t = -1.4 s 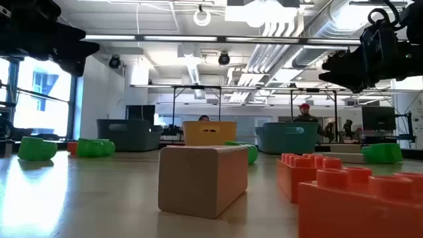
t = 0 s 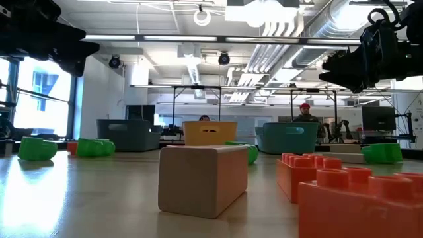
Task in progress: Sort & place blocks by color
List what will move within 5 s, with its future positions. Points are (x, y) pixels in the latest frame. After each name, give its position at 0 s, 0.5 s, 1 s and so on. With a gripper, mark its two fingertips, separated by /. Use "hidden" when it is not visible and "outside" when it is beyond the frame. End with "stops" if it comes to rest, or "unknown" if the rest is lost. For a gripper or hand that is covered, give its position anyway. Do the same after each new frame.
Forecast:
robot's left gripper: (98, 46)/(86, 37) (98, 46)/(86, 37) (98, 46)/(86, 36) (98, 46)/(86, 37) (98, 46)/(86, 37) (98, 46)/(86, 37) (98, 46)/(87, 36) (105, 51)/(98, 43) (105, 52)/(99, 42) (107, 54)/(103, 45) (108, 56)/(105, 47)
robot's right gripper: (321, 69)/(319, 78) (321, 69)/(319, 78) (321, 69)/(319, 78) (321, 69)/(319, 78) (321, 69)/(319, 78) (321, 69)/(319, 78) (321, 65)/(319, 78) (324, 44)/(322, 58) (323, 62)/(327, 76) (322, 84)/(328, 97) (329, 121)/(335, 125)

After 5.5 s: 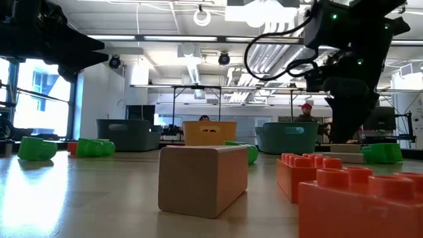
flat wooden block: (339, 158) (336, 156) (322, 143) (283, 105) (275, 91) hidden hidden hidden hidden hidden hidden
robot's left gripper: (108, 56)/(105, 48) (108, 56)/(105, 48) (109, 57)/(106, 49) (109, 57)/(106, 49) (109, 57)/(106, 49) (109, 58)/(106, 50) (109, 58)/(106, 50) (109, 58)/(106, 49) (107, 63)/(106, 56) (111, 61)/(114, 55) (97, 88)/(103, 84)
robot's right gripper: (334, 144)/(340, 144) (339, 164)/(345, 161) (336, 160)/(340, 160) (270, 102)/(274, 103) (266, 87)/(270, 86) (282, 119)/(285, 118) (284, 141)/(289, 140) (282, 142)/(290, 139) (270, 126)/(278, 124) (267, 120)/(275, 118) (272, 121)/(279, 118)

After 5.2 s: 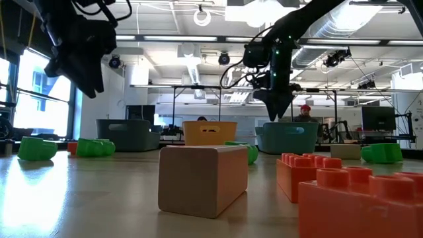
green toy block: (96, 147) (96, 147) (96, 147) (97, 147) (101, 147) (107, 147) (119, 146) (132, 146) (142, 145) stops
robot's left gripper: (95, 97)/(100, 93) (92, 111)/(100, 108) (83, 129)/(97, 128) (86, 141)/(100, 141) (84, 152)/(96, 155) (97, 153)/(101, 153) (127, 127)/(128, 126) (134, 117)/(134, 117) (135, 118)/(140, 116) (140, 127)/(147, 126) (139, 140)/(146, 140)
robot's right gripper: (273, 121)/(280, 117) (274, 120)/(280, 116) (274, 120)/(280, 116) (274, 120)/(280, 116) (274, 120)/(281, 116) (274, 113)/(280, 109) (275, 99)/(280, 99) (278, 97)/(282, 97) stops

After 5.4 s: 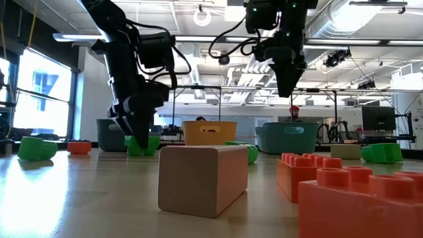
green toy block: (142, 145) (143, 143) (151, 100) (140, 104) (136, 124) hidden hidden hidden hidden hidden hidden
robot's left gripper: (139, 146)/(144, 148) (140, 144)/(142, 144) (150, 101)/(152, 100) (137, 106)/(140, 107) (131, 126)/(134, 127) (131, 131)/(135, 132) (130, 132)/(137, 132) (135, 125)/(143, 124) (145, 100)/(151, 97) (145, 96)/(152, 93) (145, 96)/(152, 93)
robot's right gripper: (282, 97)/(287, 97) (283, 94)/(287, 94) (283, 90)/(287, 92) (291, 82)/(295, 86) (331, 101)/(332, 104) (404, 99)/(397, 108) outside outside outside outside outside

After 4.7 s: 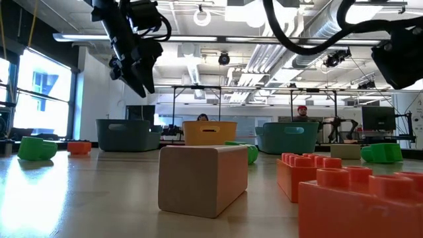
red toy brick: hidden hidden hidden (231, 104) (225, 107) (219, 112) hidden hidden hidden hidden hidden
robot's left gripper: (145, 96)/(152, 93) (146, 96)/(152, 93) (149, 94)/(153, 91) (139, 96)/(141, 93) (127, 97)/(125, 94) (111, 96)/(104, 92) (84, 101)/(69, 95) (40, 105)/(12, 98) outside outside outside
robot's right gripper: outside outside (297, 134)/(303, 136) (232, 110)/(236, 112) (209, 95)/(213, 97) (209, 106)/(213, 106) (211, 124)/(215, 125) (210, 125)/(218, 126) (204, 107)/(213, 110) (192, 73)/(201, 78) (186, 67)/(196, 74)

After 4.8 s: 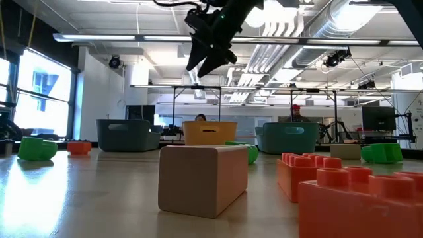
thick wooden block: hidden hidden hidden hidden hidden hidden hidden (62, 50) (101, 63) (106, 64) (124, 57)
robot's left gripper: outside outside outside outside outside outside outside (84, 60)/(73, 57) (112, 71)/(104, 70) (117, 72)/(109, 70) (135, 64)/(130, 62)
robot's right gripper: (188, 70)/(198, 76) (184, 66)/(194, 72) (183, 64)/(193, 72) (183, 65)/(193, 72) (187, 66)/(196, 74) (197, 62)/(200, 69) (215, 65)/(209, 67) (236, 72)/(227, 71) (261, 77)/(252, 76) (290, 91)/(281, 87) (292, 81)/(287, 81)

